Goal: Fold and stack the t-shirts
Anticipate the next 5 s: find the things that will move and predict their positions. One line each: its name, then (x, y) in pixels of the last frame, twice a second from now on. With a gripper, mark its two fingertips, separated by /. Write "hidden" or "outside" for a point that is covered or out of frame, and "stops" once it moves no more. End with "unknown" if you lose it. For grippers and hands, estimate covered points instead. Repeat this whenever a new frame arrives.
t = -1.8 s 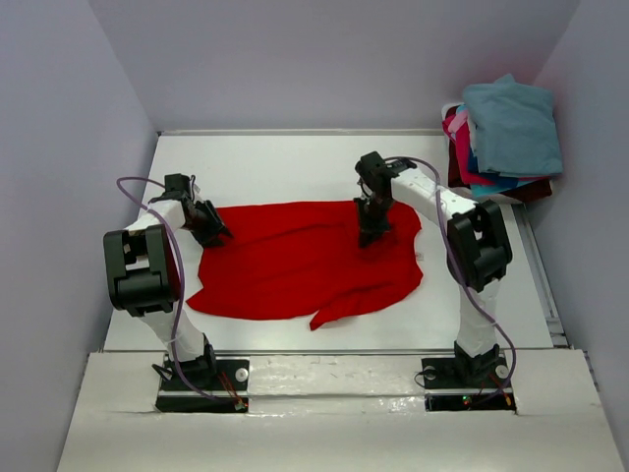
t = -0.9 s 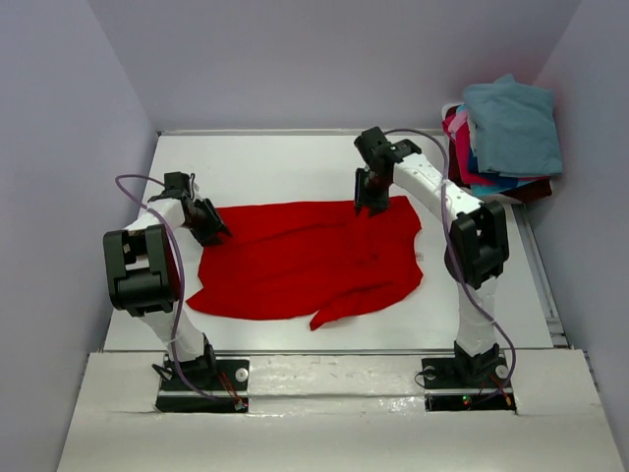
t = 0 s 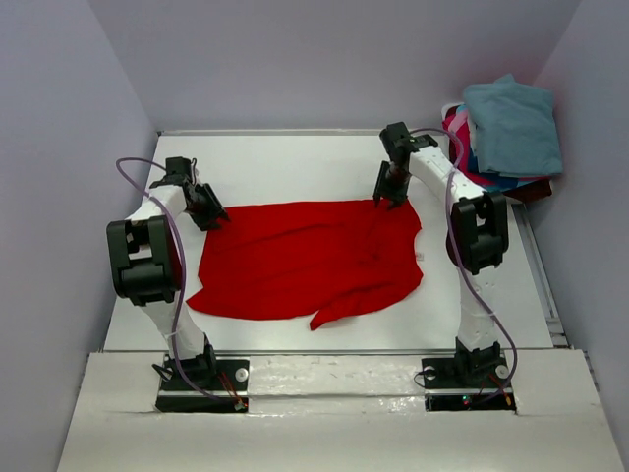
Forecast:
red t-shirt: (311, 258) (311, 258) (313, 258) (316, 257) (318, 255) (318, 253) (318, 250) (318, 250) (318, 250) (317, 247) (312, 238)
robot's left gripper: (220, 226)/(229, 219) (224, 218)/(233, 212) (225, 220)/(233, 213) (220, 219)/(229, 212) (220, 216)/(229, 209) (216, 204)/(226, 196) (208, 199)/(220, 190) (229, 185)/(243, 178) (240, 212)/(254, 204) (244, 210)/(257, 202) (238, 201)/(251, 193)
robot's right gripper: (378, 205)/(388, 208) (373, 198)/(382, 201) (389, 210)/(399, 214) (400, 208)/(409, 213) (394, 200)/(403, 204) (386, 192)/(395, 196) (381, 178)/(395, 185) (390, 190)/(406, 197) (394, 205)/(406, 210) (391, 204)/(402, 208) (383, 191)/(396, 196)

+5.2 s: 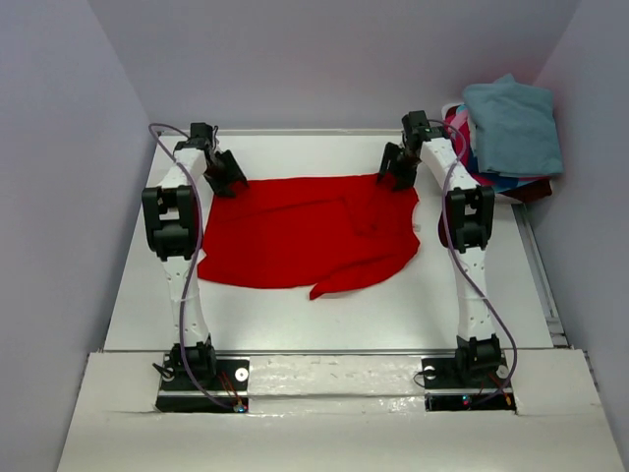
robot's left gripper: (234, 196)/(247, 187) (231, 182)/(246, 171) (217, 154)/(234, 141) (227, 219)/(246, 206) (228, 229)/(248, 217) (230, 230)/(250, 218) (231, 232)/(251, 220) stops
robot's right gripper: (377, 183)/(393, 189) (370, 168)/(390, 175) (375, 141)/(397, 148) (356, 238)/(374, 241) (329, 270)/(347, 270) (309, 277)/(328, 275) (297, 273)/(317, 272) (292, 284)/(311, 283) (287, 287)/(304, 285) (292, 283)/(306, 281) (302, 285)/(309, 284)

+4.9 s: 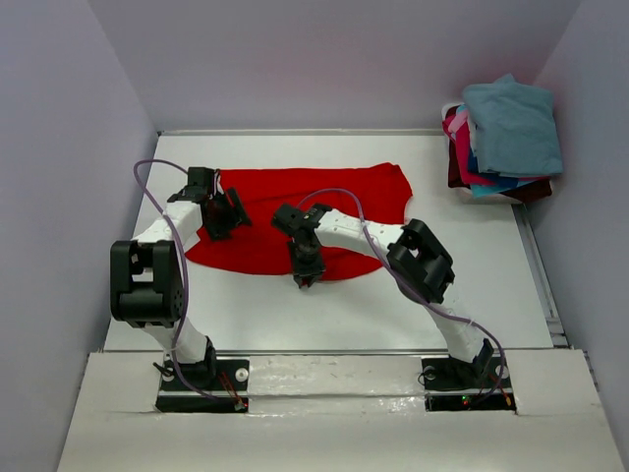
red t-shirt: (302, 221) (302, 221) (303, 221) (304, 222) (305, 224) (308, 227) (312, 230) stops
robot's left gripper: (232, 235)/(251, 224) (232, 235)/(252, 224) (232, 236)/(252, 225) (232, 236)/(252, 225) (232, 237)/(252, 226) (232, 237)/(252, 226) (232, 237)/(252, 227) (232, 237)/(252, 227) (232, 236)/(252, 226) (216, 232)/(236, 221) (213, 251)/(233, 240)
robot's right gripper: (301, 285)/(309, 284) (307, 283)/(307, 283) (323, 277)/(323, 277) (343, 283)/(343, 283) (361, 282)/(361, 282) (376, 285)/(376, 285) (398, 313)/(398, 313) (377, 303)/(392, 303) (351, 307)/(358, 306) (348, 309)/(355, 307) (335, 270)/(343, 269)

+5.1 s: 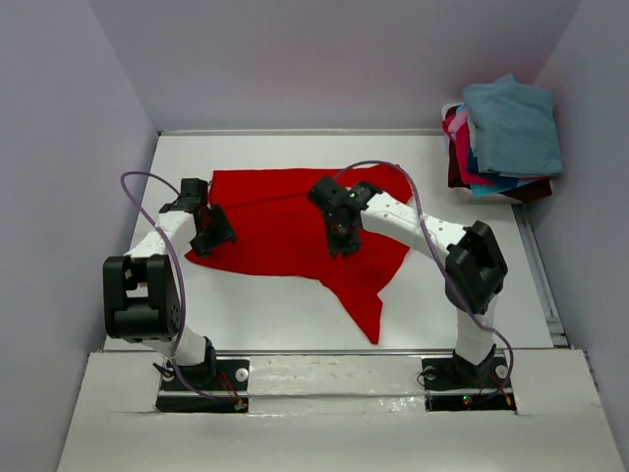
robot's left gripper: (213, 253)/(233, 242) (205, 255)/(224, 243) (182, 256)/(201, 242) (193, 250)/(211, 237) (198, 253)/(215, 239) (194, 263)/(212, 247) (193, 265)/(211, 250) (190, 267)/(208, 250) (188, 266)/(205, 249) stops
robot's right gripper: (337, 255)/(344, 255) (339, 242)/(345, 242) (339, 239)/(345, 239) (340, 238)/(346, 238) (341, 238)/(347, 238) (341, 238)/(347, 238) (342, 238)/(348, 238) (356, 251)/(365, 251) (378, 297)/(391, 298) (380, 326)/(396, 329) (366, 327)/(380, 331)

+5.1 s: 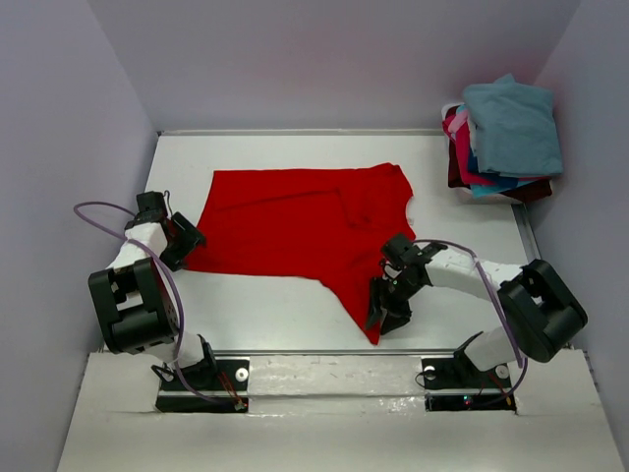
red t-shirt: (311, 231) (311, 231) (311, 231) (311, 231) (311, 231) (311, 231) (311, 230) (311, 228) (311, 226) (310, 220) (310, 212)
robot's left gripper: (186, 264)/(203, 246) (186, 263)/(203, 245) (185, 264)/(202, 246) (176, 273)/(194, 256) (180, 270)/(195, 254) (188, 260)/(193, 255) (191, 258)/(192, 257) (195, 254)/(195, 253) (197, 243)/(197, 243) (201, 221)/(201, 221) (205, 209)/(205, 208)
robot's right gripper: (365, 329)/(379, 333) (366, 336)/(376, 340) (366, 334)/(371, 336) (363, 330)/(369, 332) (364, 327)/(369, 329) (365, 327)/(371, 329) (368, 319)/(368, 319) (366, 298)/(366, 298) (371, 263)/(371, 263) (376, 237)/(376, 237) (395, 202)/(395, 202)

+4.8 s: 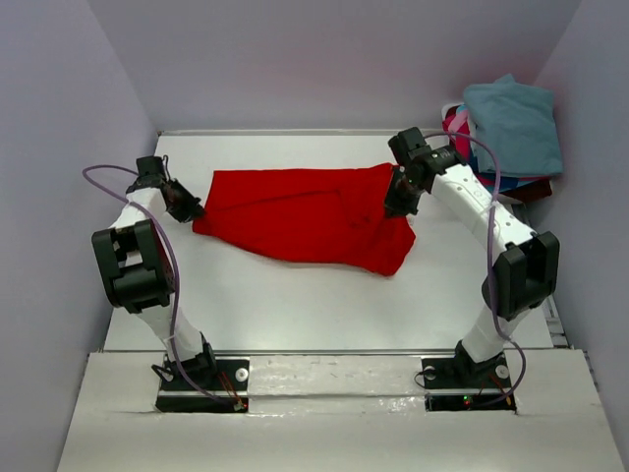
red t-shirt: (310, 215) (311, 206) (311, 202) (311, 202) (311, 202) (311, 202) (311, 202) (311, 202) (311, 202) (311, 207) (319, 222)
robot's left gripper: (204, 213)/(204, 212) (206, 194)/(207, 194) (210, 176)/(210, 175) (210, 182)/(210, 181) (201, 201)/(220, 180) (202, 191)/(223, 172) (212, 183)/(235, 165) (222, 204)/(244, 187) (224, 216)/(247, 200) (225, 224)/(247, 208) (223, 243)/(246, 225)
robot's right gripper: (389, 215)/(389, 215) (393, 185)/(393, 185) (400, 169)/(400, 169) (403, 168)/(403, 168) (398, 169)/(399, 169) (397, 165)/(403, 168) (389, 192)/(397, 195) (373, 228)/(377, 229) (378, 233)/(380, 234) (382, 243)/(384, 244) (391, 260)/(393, 260)

